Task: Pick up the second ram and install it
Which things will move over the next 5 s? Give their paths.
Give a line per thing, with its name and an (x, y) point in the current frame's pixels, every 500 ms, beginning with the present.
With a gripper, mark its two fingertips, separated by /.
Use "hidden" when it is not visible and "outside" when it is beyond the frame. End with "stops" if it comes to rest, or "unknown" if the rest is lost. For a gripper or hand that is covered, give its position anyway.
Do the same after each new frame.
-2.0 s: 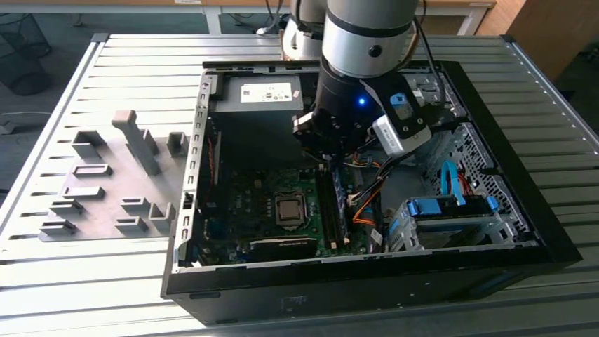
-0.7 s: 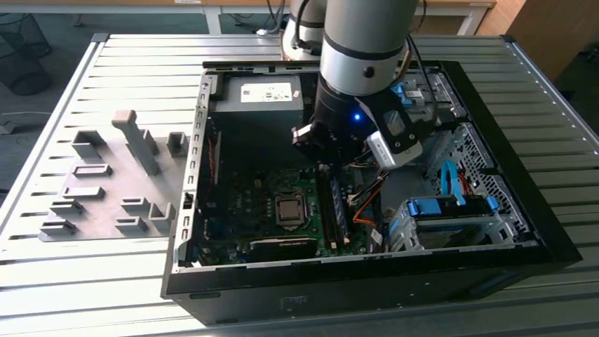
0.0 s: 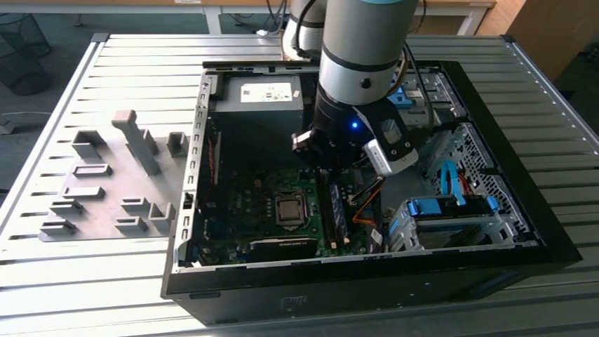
gripper: (333, 186)/(330, 186) (333, 187)/(330, 187) (333, 187)/(330, 187) (332, 190)/(330, 190) (331, 193)/(329, 193) (331, 193)/(329, 193) (331, 194)/(329, 194) (330, 196)/(328, 196) stops

